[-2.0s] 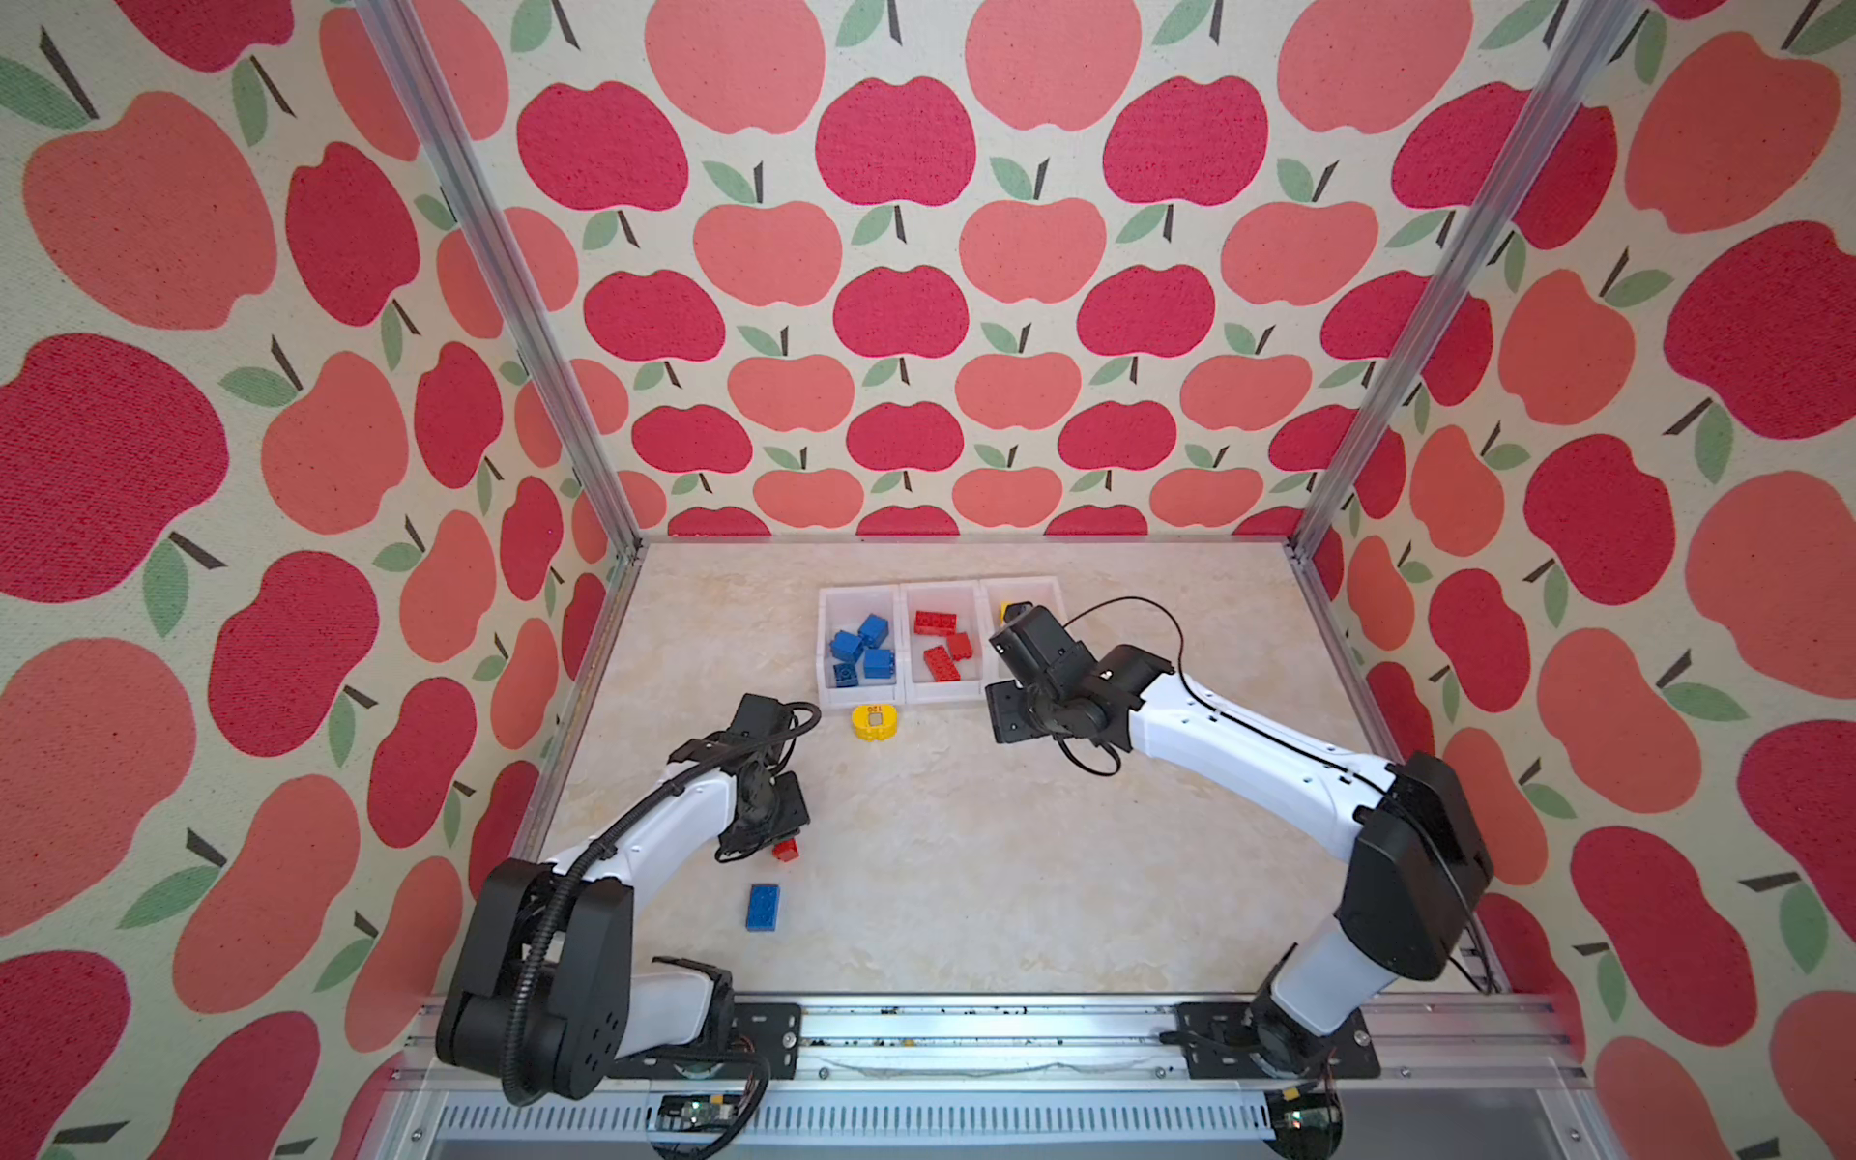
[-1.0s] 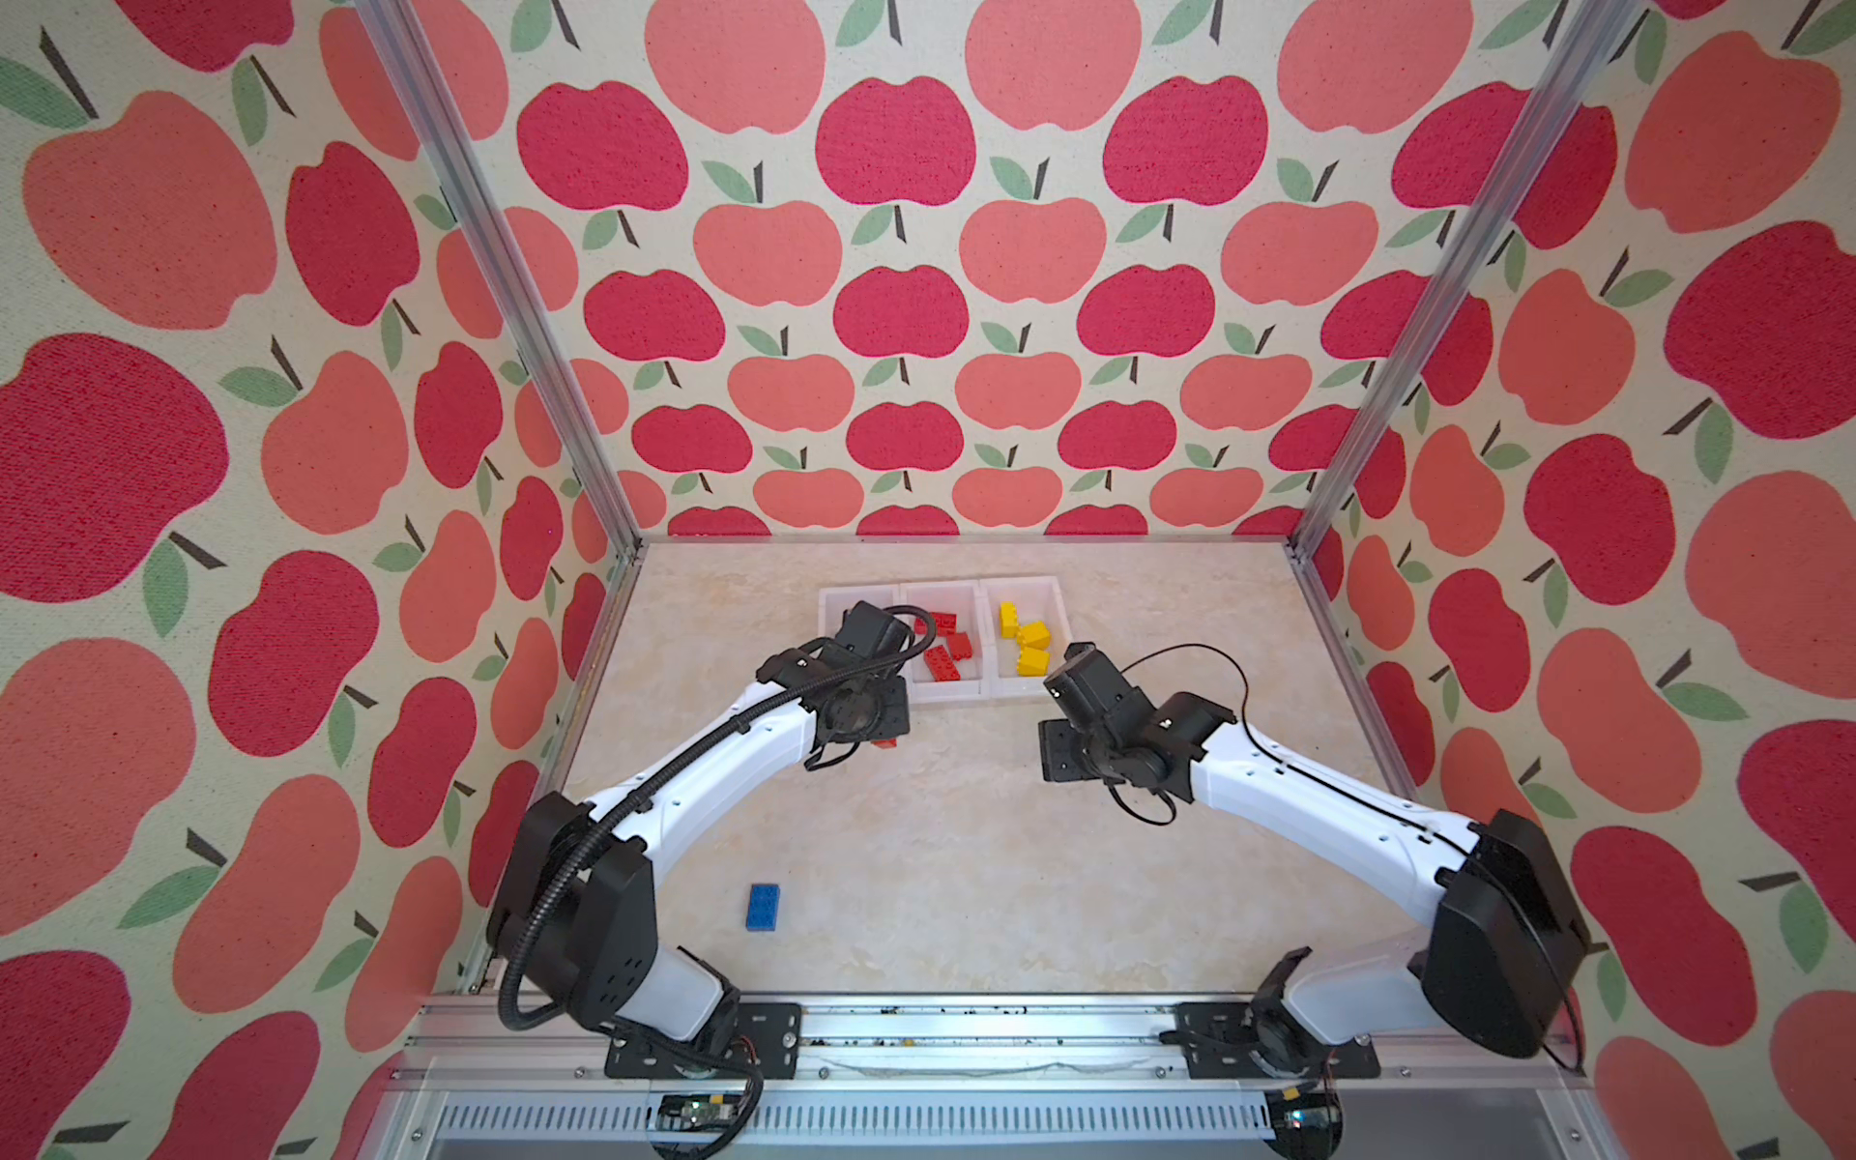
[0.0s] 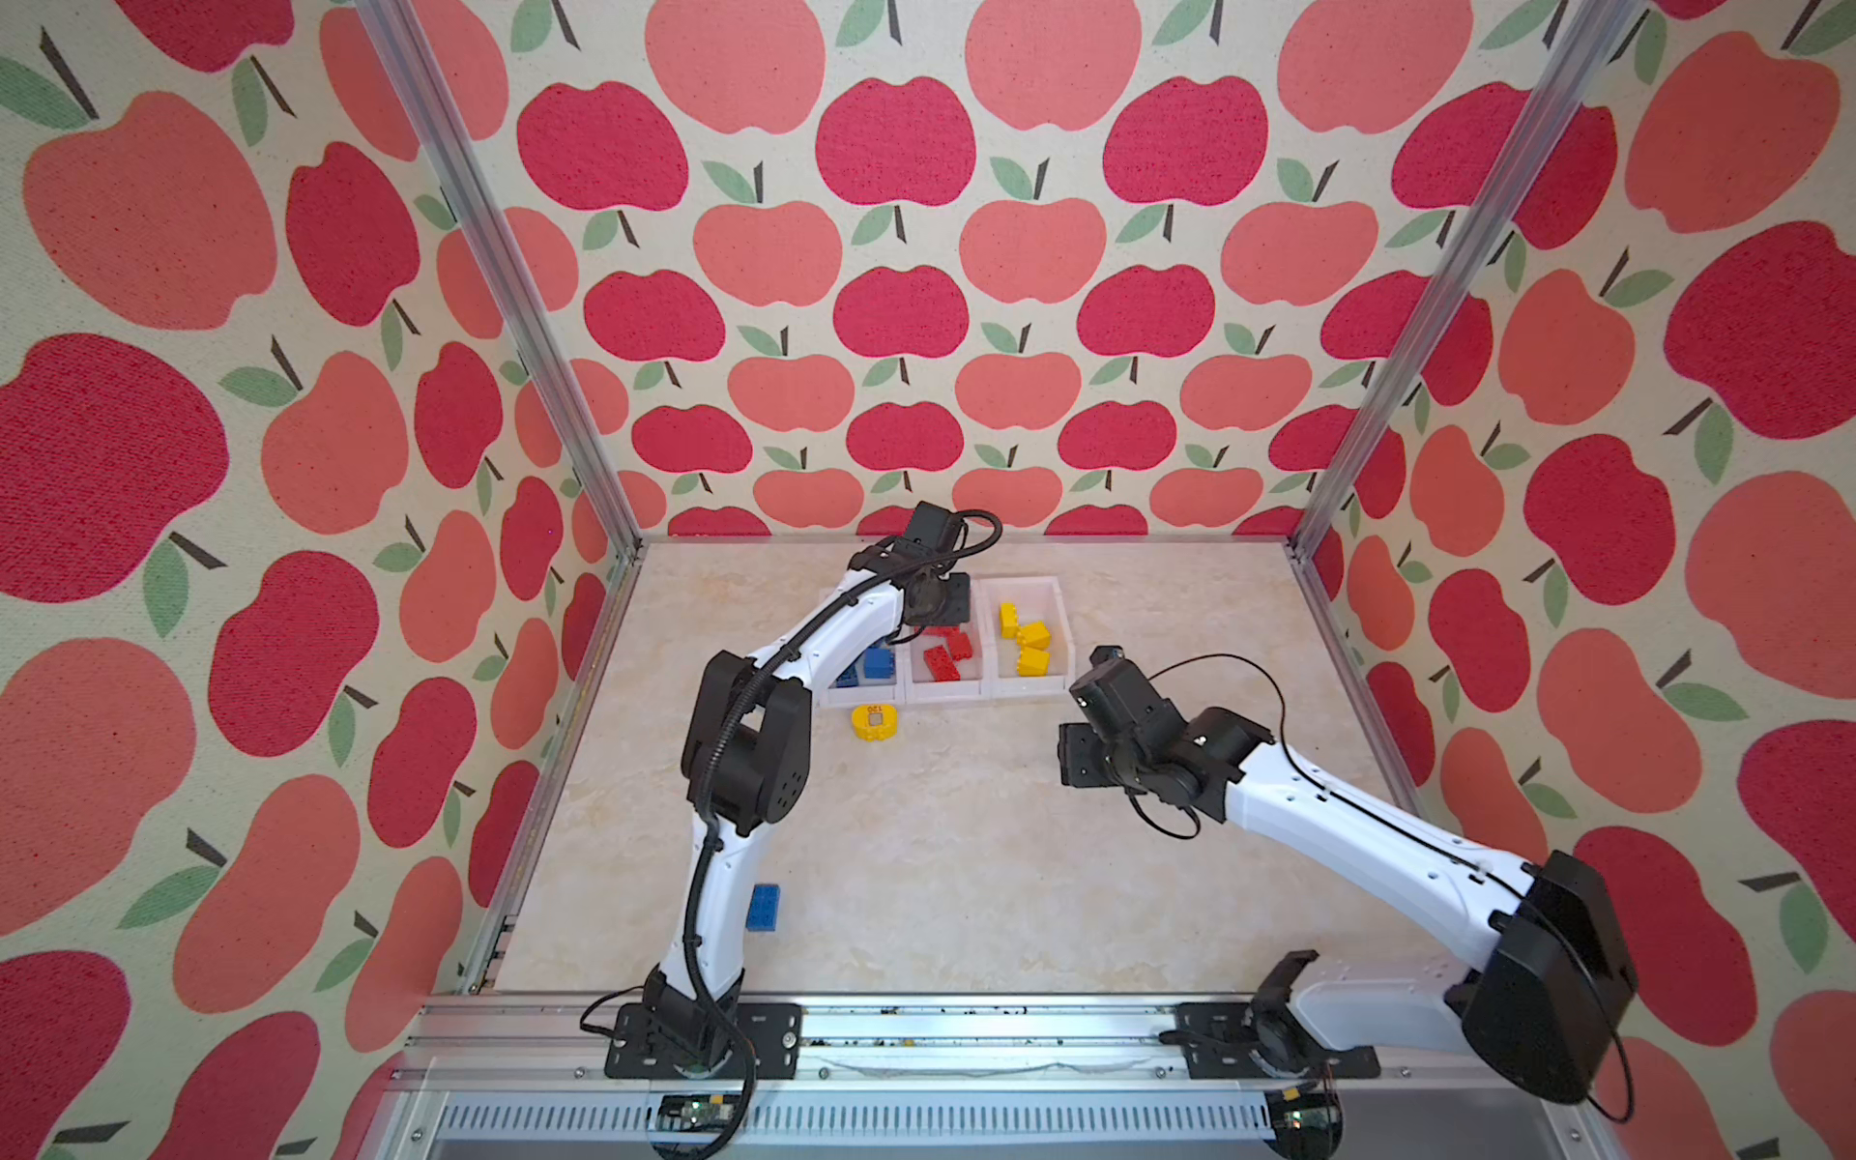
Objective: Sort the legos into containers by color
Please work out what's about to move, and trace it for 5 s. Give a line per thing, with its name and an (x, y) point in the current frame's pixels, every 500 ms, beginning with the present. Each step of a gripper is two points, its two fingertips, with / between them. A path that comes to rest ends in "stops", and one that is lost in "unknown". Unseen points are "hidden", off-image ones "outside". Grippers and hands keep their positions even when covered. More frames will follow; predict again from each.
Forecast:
left gripper: (931, 623)/(957, 623) (928, 621)/(966, 621) (925, 629)/(963, 629) (910, 663)/(947, 660) (896, 699)/(934, 693) (885, 722)/(925, 716) (867, 728)/(914, 722) (861, 728)/(906, 722) (861, 728)/(898, 722) (869, 730)/(903, 726) (892, 733)/(927, 732)

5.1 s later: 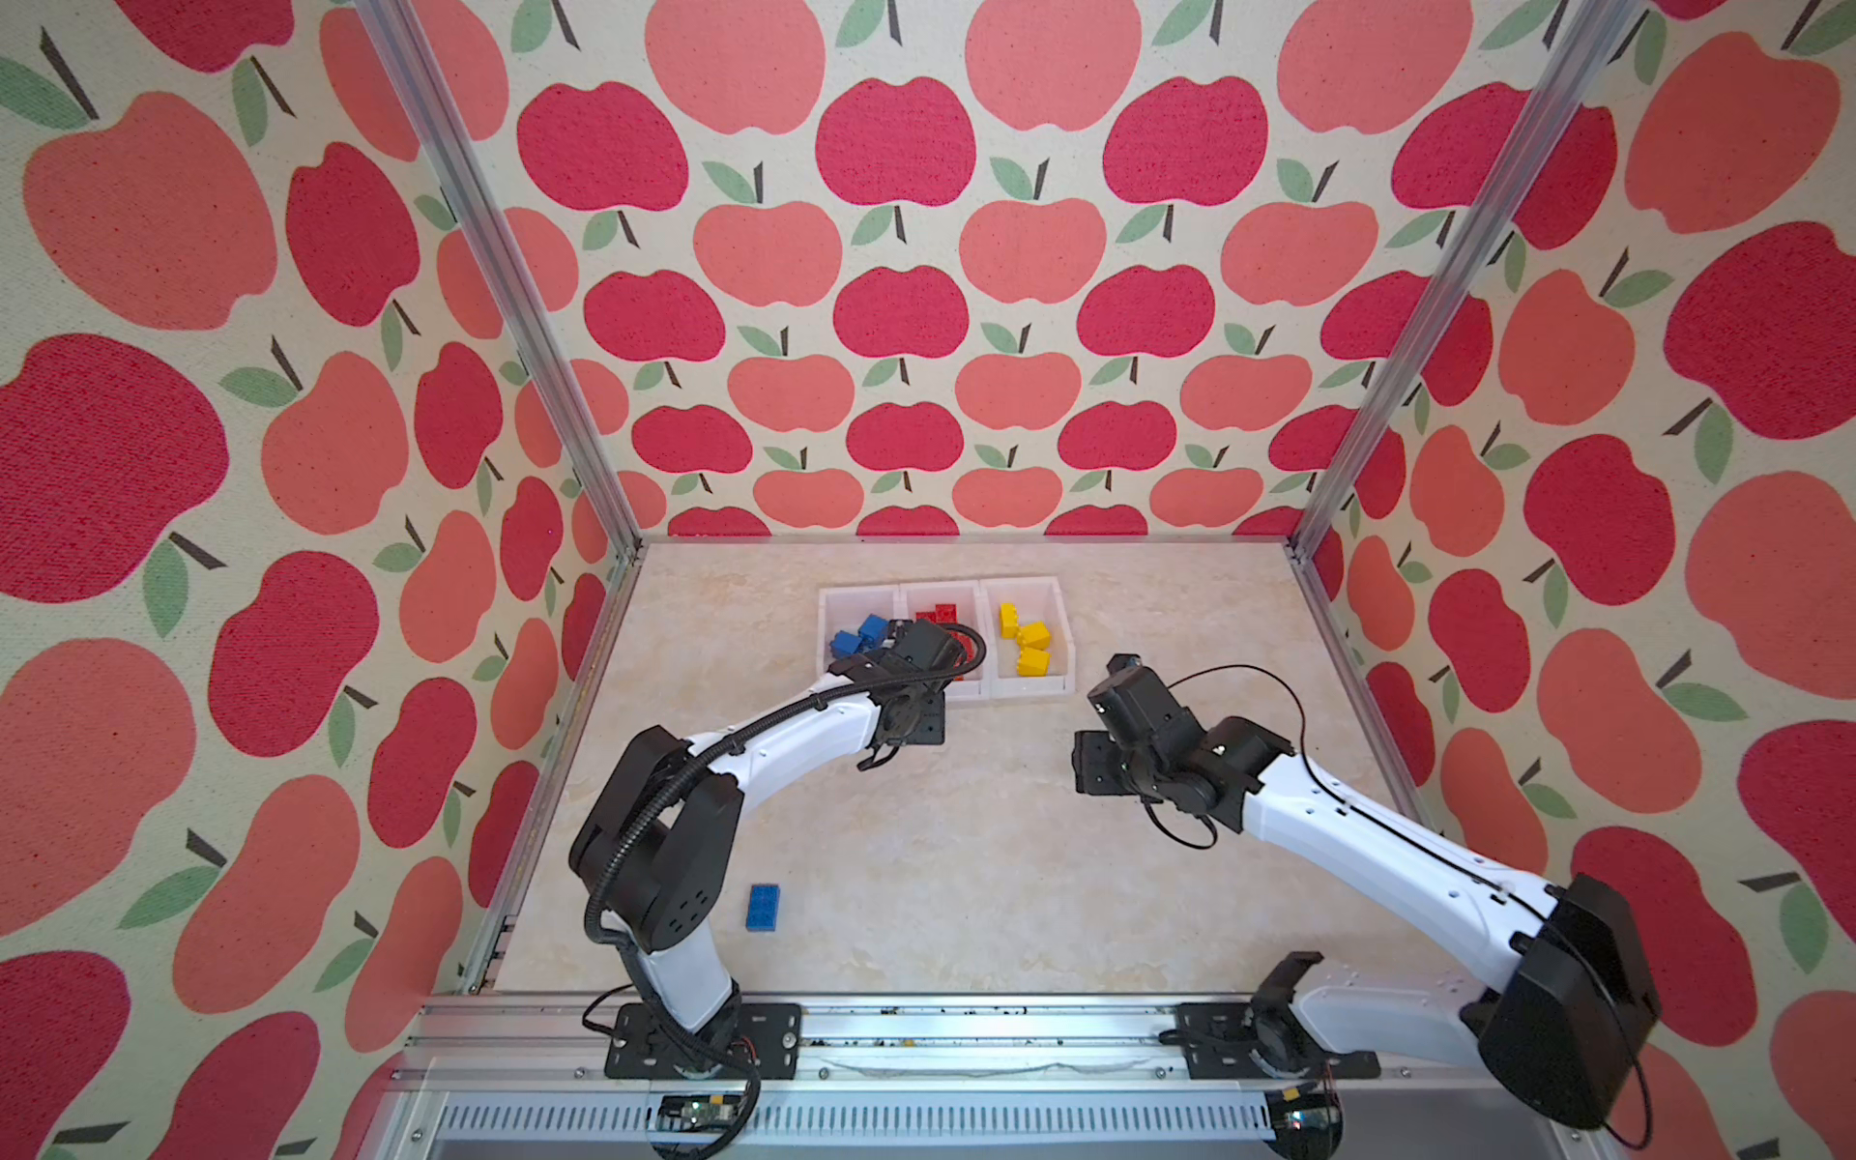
left gripper: (899, 734)/(934, 734) (950, 695)/(983, 697) (1001, 655)/(1032, 661) (1001, 647)/(1039, 654) (1000, 646)/(1043, 655) (988, 660)/(1032, 668) (917, 734)/(961, 736) (841, 812)/(885, 806) (787, 862)/(829, 846) (761, 902)/(802, 879) (751, 915)/(795, 892)

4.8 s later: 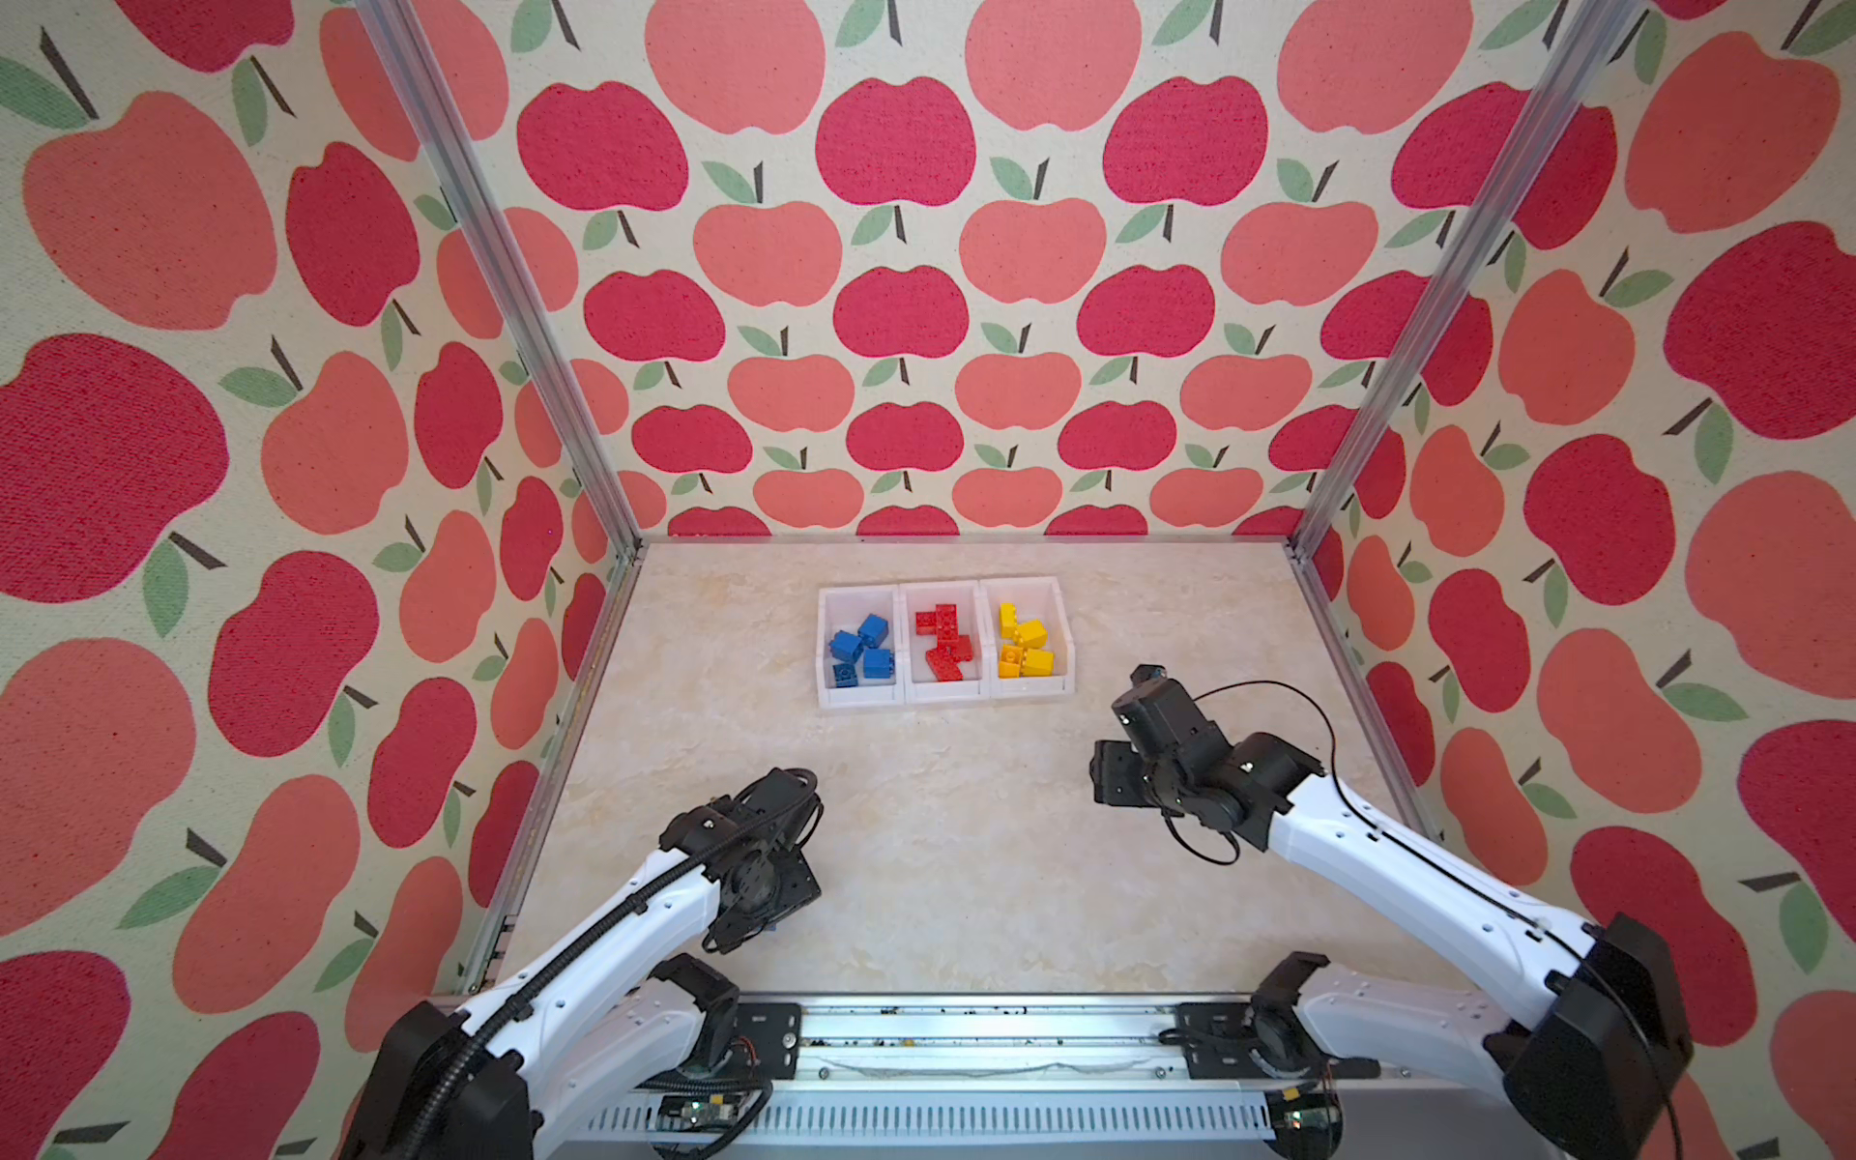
left gripper: (754, 913)/(798, 890) (748, 916)/(792, 894) (749, 913)/(791, 897) (754, 911)/(788, 898) (758, 907)/(787, 895) (786, 852)/(814, 842) (822, 772)/(852, 764) (838, 722)/(868, 718) (853, 673)/(885, 671) (850, 659)/(881, 657) (821, 688)/(851, 683)
right gripper: (1099, 757)/(1099, 795) (1099, 757)/(1099, 795) (1100, 756)/(1100, 794) (1101, 755)/(1101, 793) (1103, 754)/(1103, 792) (1106, 755)/(1106, 793) (1108, 757)/(1108, 795) (1109, 758)/(1109, 796) (1110, 759)/(1110, 797) (1117, 749)/(1117, 787) (1133, 723)/(1133, 759)

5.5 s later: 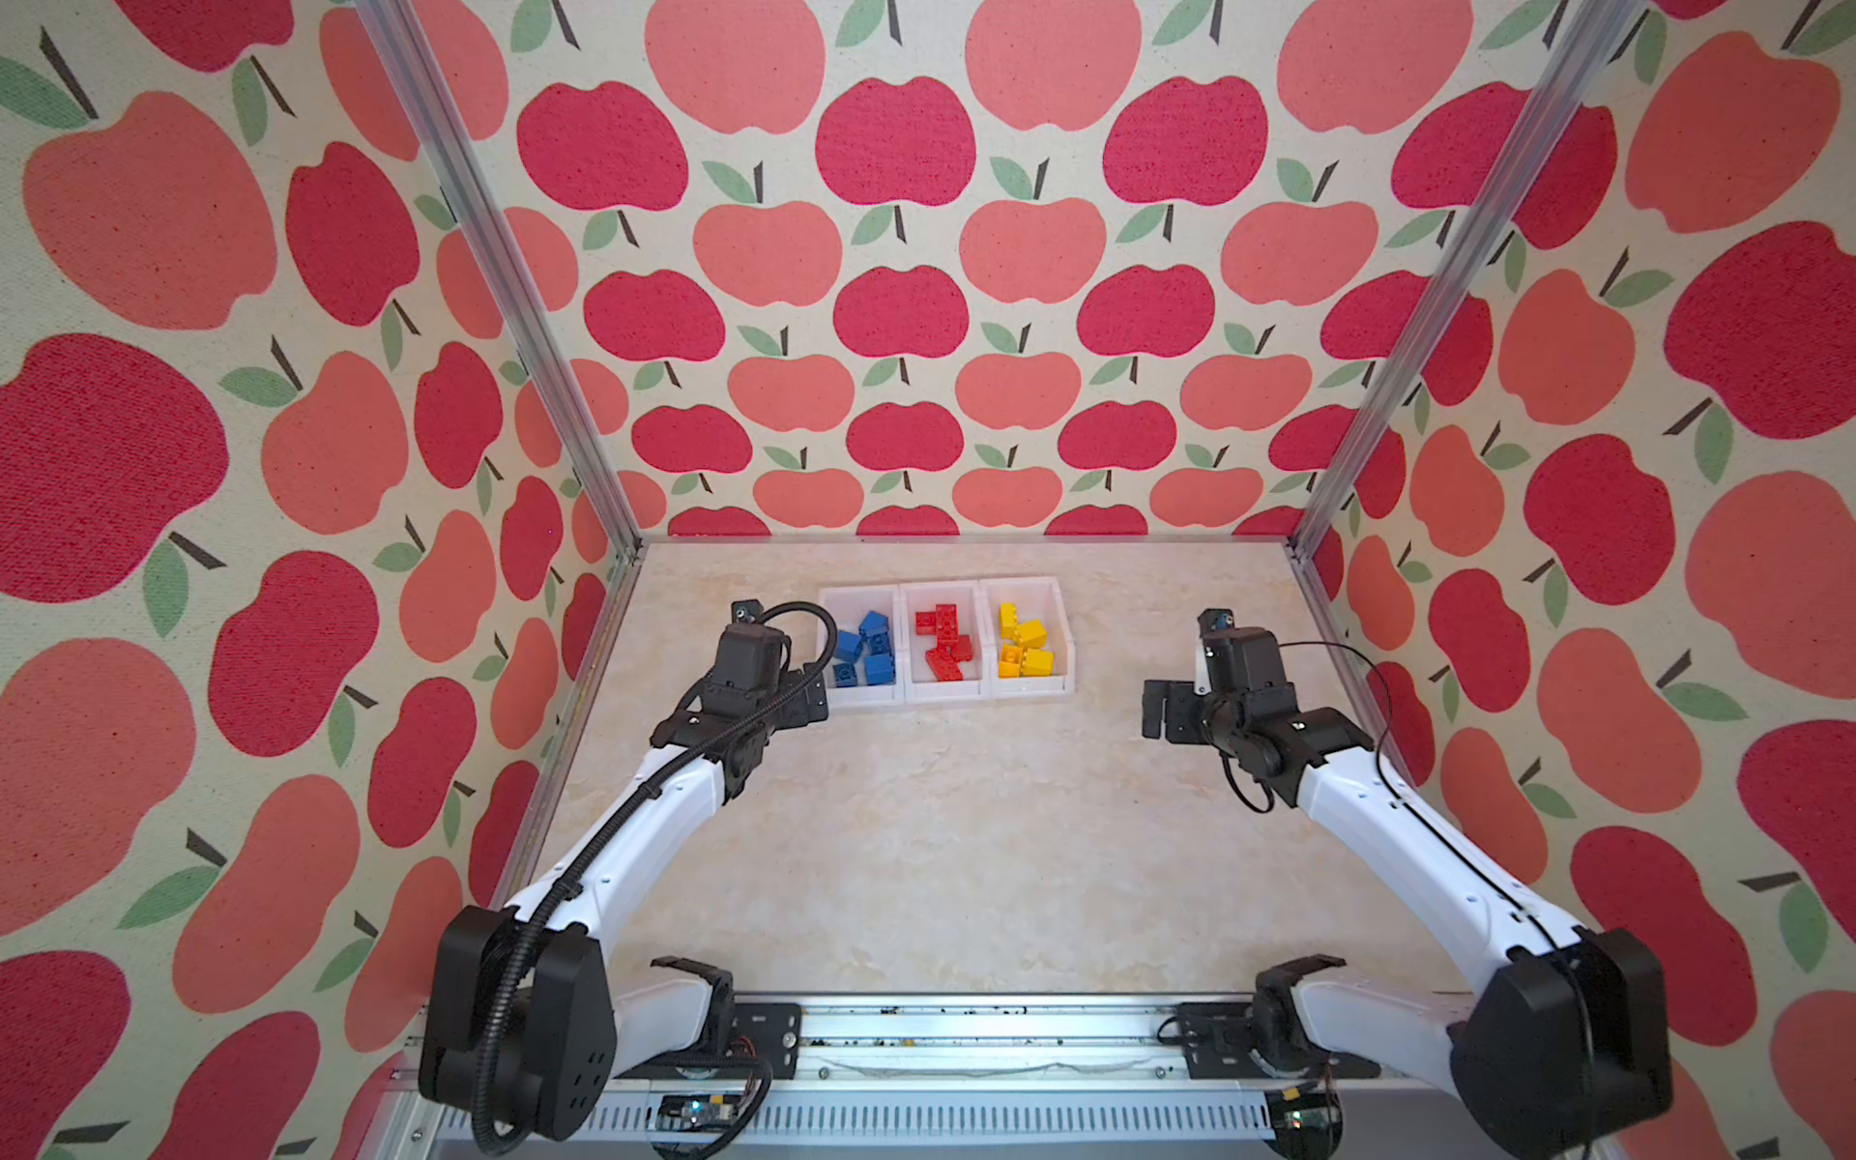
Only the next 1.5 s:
left gripper: (795, 716)/(824, 708) (767, 717)/(798, 710) (739, 719)/(772, 712) (722, 719)/(757, 713)

